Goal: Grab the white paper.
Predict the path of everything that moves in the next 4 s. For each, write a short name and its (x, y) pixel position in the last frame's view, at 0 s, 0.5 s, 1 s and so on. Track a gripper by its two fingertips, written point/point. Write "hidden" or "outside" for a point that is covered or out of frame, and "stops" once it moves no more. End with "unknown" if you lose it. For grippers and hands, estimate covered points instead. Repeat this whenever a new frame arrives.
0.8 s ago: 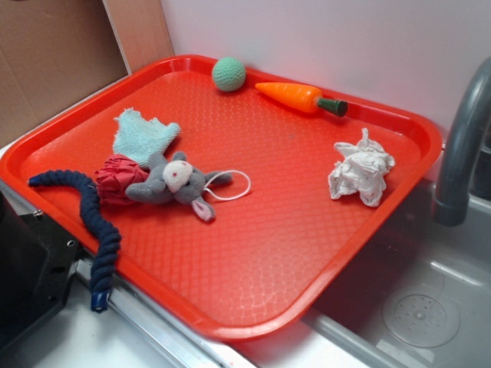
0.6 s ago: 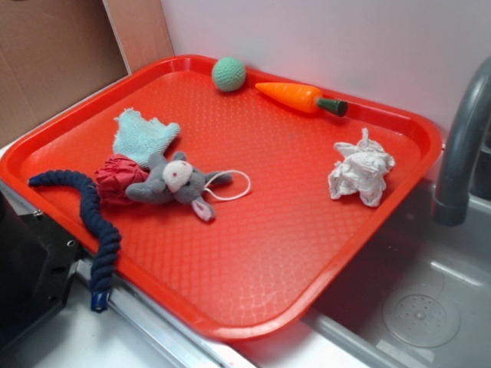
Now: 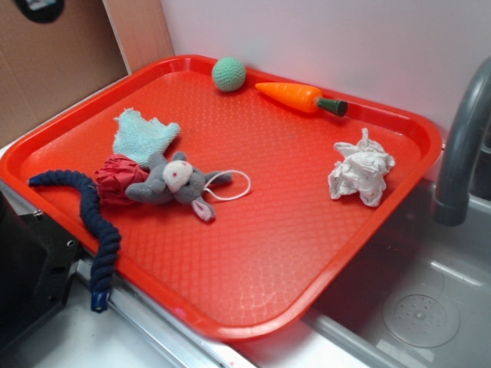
crumpled white paper: (361, 170) (361, 170) (361, 170) (366, 171) (373, 171) (364, 167) (345, 160) (263, 87) (123, 18)
robot's right gripper: outside/(59, 17) (149, 21)/(152, 54) (254, 70)/(250, 106) (336, 132)/(326, 170) (372, 170)/(350, 204) (367, 184)/(355, 202) (350, 181)/(346, 192) (244, 96)/(250, 103) (101, 39)/(114, 41)

